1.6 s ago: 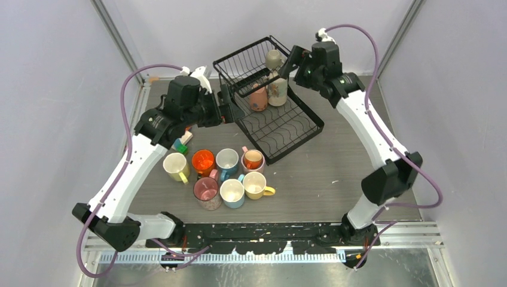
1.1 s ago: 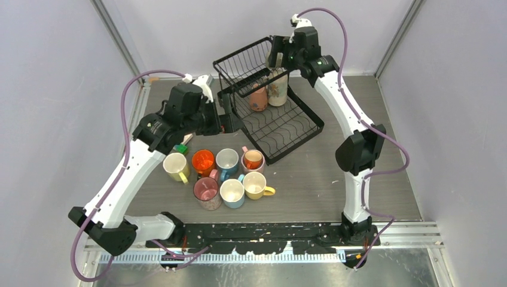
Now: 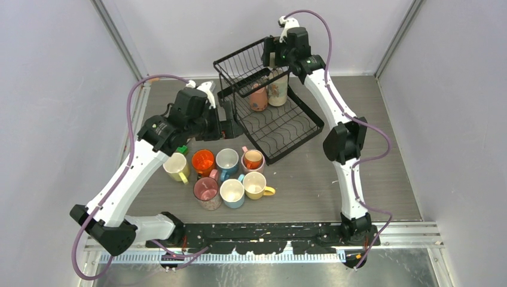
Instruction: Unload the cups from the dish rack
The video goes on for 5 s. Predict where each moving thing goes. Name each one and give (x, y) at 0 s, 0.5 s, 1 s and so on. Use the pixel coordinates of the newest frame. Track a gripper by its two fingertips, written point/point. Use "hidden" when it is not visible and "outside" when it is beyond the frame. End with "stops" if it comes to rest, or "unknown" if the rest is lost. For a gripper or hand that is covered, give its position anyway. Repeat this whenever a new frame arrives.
robot's right gripper: (263, 58)/(284, 56) (268, 66)/(289, 62) (265, 63)/(285, 59) (263, 63)/(283, 60) (263, 63)/(284, 59) (264, 63)/(284, 59) (263, 63)/(283, 58) (264, 57)/(284, 52) (261, 38)/(282, 32) (257, 52)/(276, 46) (258, 58)/(276, 52)

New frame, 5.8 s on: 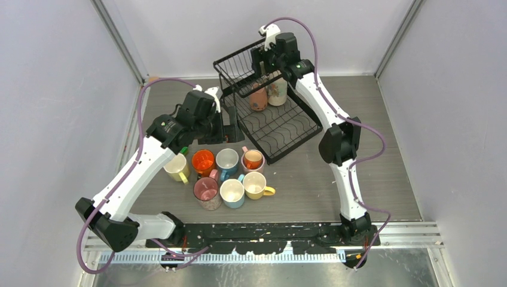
small grey-beige cup: (267, 64) (267, 64) (267, 64) (267, 62) (265, 59) (264, 56) (262, 53) (260, 53) (258, 53) (256, 53) (253, 51)
robot's left gripper: (220, 139)/(243, 137) (220, 139)/(243, 137) (219, 139)/(243, 137) (220, 139)/(243, 137) (219, 138)/(243, 136) (219, 136)/(243, 134) (222, 121)/(245, 116) (226, 87)/(239, 71) (240, 65)/(243, 52) (245, 59)/(246, 49) (247, 52)/(246, 43)
robot's right gripper: (252, 67)/(270, 59) (252, 68)/(270, 59) (255, 65)/(268, 59) (256, 63)/(269, 58) (256, 61)/(269, 56) (256, 51)/(270, 48) (257, 49)/(272, 47) (257, 46)/(271, 46) (256, 47)/(270, 49) (255, 47)/(268, 49) (252, 44)/(265, 48)

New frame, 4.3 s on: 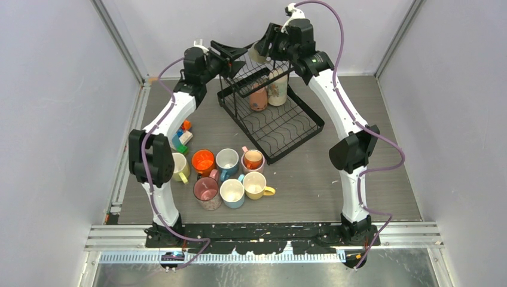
small grey-beige cup: (257, 53) (254, 52) (252, 50) (252, 49) (253, 49) (255, 53) (256, 56) (258, 56) (255, 57) (248, 76) (240, 108)
robot's left gripper: (244, 61)/(245, 50) (247, 54)/(246, 45) (247, 47)/(246, 40) (246, 40)/(246, 40) (247, 42)/(247, 41) (248, 43)/(248, 43) (250, 47)/(250, 47) (252, 50)/(252, 50) (249, 48)/(249, 48) (242, 66)/(242, 65) (234, 101)/(234, 100)
robot's right gripper: (255, 47)/(268, 49) (253, 45)/(266, 48) (253, 41)/(263, 47) (254, 36)/(258, 40) (253, 38)/(260, 45) (254, 39)/(259, 44) (254, 44)/(260, 49) (257, 40)/(271, 50) (272, 50)/(289, 61) (281, 66)/(299, 78) (281, 74)/(299, 85)

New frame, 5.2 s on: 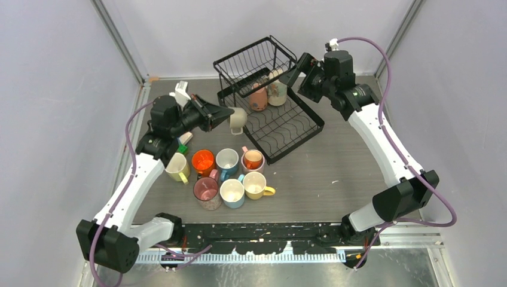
small grey-beige cup: (238, 120) (230, 141) (226, 152) (225, 158) (226, 157) (227, 156) (227, 156) (227, 155) (227, 156) (225, 160) (225, 160)
robot's left gripper: (233, 111)/(233, 111) (227, 134)/(228, 133) (225, 144)/(225, 144) (226, 150)/(227, 150) (227, 149)/(227, 149) (228, 146)/(228, 146) (229, 146)/(229, 145) (230, 145)/(231, 145) (230, 146)/(231, 145) (228, 151)/(231, 150) (230, 151)/(230, 151)
robot's right gripper: (280, 79)/(298, 90) (283, 85)/(301, 96) (282, 91)/(299, 101) (281, 94)/(299, 105) (281, 96)/(298, 106) stops

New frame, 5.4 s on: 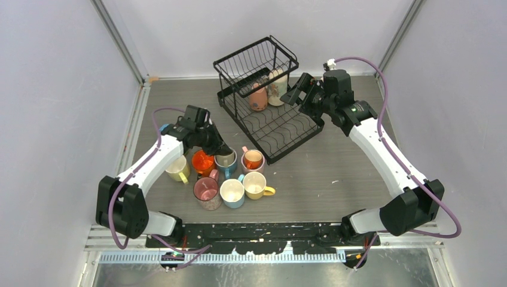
black wire dish rack: (267, 99) (267, 99) (267, 99) (267, 99) (267, 99) (267, 99) (267, 99) (270, 101) (279, 104) (284, 109) (284, 109)
tall cream floral mug: (276, 88) (276, 88) (276, 88) (276, 88) (276, 88) (276, 88) (276, 88) (279, 88) (289, 92) (292, 97) (292, 97)
salmon pink patterned mug: (258, 98) (258, 98) (258, 98) (258, 98) (258, 98) (258, 98) (258, 98) (261, 98) (270, 102) (273, 106) (273, 106)
robot's left gripper: (230, 151)/(230, 151) (227, 142)/(230, 140) (219, 133)/(236, 124) (219, 128)/(237, 118) (216, 90)/(235, 77) (213, 73)/(233, 61) (219, 75)/(240, 66) (224, 77)/(245, 68) (234, 82)/(256, 74) (237, 86)/(259, 78) (237, 86)/(260, 78)
robot's right gripper: (282, 99)/(299, 109) (282, 99)/(299, 109) (283, 97)/(302, 107) (283, 93)/(301, 104) (289, 99)/(306, 110) (293, 98)/(311, 109) (294, 101)/(312, 112) (298, 105)/(316, 116) (304, 104)/(320, 117) (303, 94)/(315, 110) (302, 86)/(311, 102)

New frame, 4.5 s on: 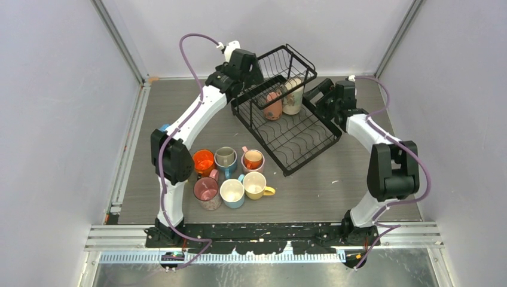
tall cream floral mug: (292, 97) (292, 97) (293, 97) (295, 97) (297, 98) (297, 98) (297, 98) (299, 102) (303, 106) (306, 109) (306, 109)
robot's left gripper: (237, 85)/(259, 78) (237, 86)/(260, 78) (238, 86)/(261, 78) (242, 86)/(263, 77) (243, 86)/(264, 77) (243, 86)/(264, 77) (243, 86)/(264, 77) (243, 86)/(264, 77) (243, 86)/(264, 77) (247, 85)/(267, 75) (247, 85)/(268, 75)
robot's right gripper: (304, 95)/(316, 110) (302, 86)/(312, 102) (301, 86)/(310, 102) (302, 90)/(311, 105) (303, 91)/(312, 107) (305, 88)/(313, 103) (306, 90)/(309, 98) (308, 94)/(311, 101) (310, 102)/(314, 108) (314, 107)/(319, 115) (308, 96)/(325, 105)

